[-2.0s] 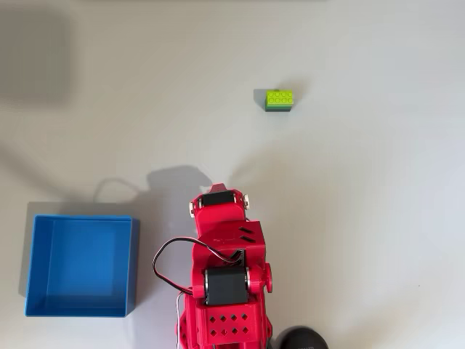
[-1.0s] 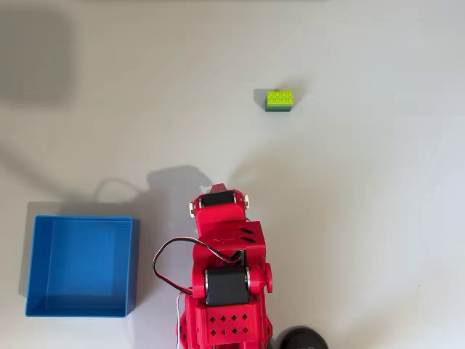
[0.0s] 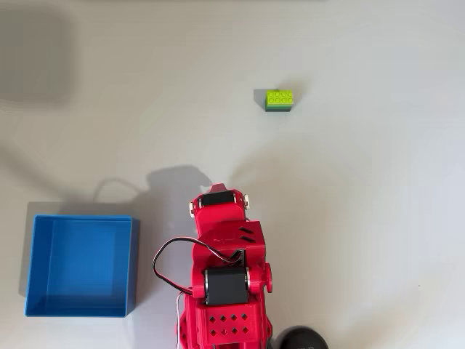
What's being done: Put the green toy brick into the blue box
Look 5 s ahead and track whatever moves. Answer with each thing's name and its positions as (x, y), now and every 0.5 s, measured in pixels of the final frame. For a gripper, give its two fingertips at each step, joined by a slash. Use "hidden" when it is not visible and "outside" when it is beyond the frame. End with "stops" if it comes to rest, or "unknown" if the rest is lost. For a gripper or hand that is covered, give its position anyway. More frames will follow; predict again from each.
red robot gripper: (218, 185)/(219, 192) (217, 172)/(219, 181) (238, 143)/(237, 154) (284, 97)/(280, 120) (298, 70)/(289, 116) (293, 77)/(286, 116) (284, 82)/(279, 113) (280, 89)/(275, 109) (267, 90)/(264, 109) (251, 89)/(250, 109) (203, 115)/(206, 134)

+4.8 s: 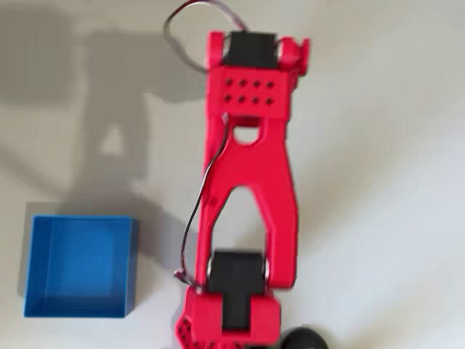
green toy brick: hidden hidden (89, 245) (87, 253) (81, 255) (74, 249) (70, 245) stops
red robot gripper: (242, 89)/(241, 109) (144, 154)/(154, 171) (95, 215)/(111, 228) (78, 248)/(97, 258) (71, 250)/(90, 260) (52, 243)/(79, 262) (49, 214)/(81, 245) (143, 117)/(155, 143) (210, 135)/(212, 152) (216, 181)/(218, 191) (218, 196)/(220, 204)

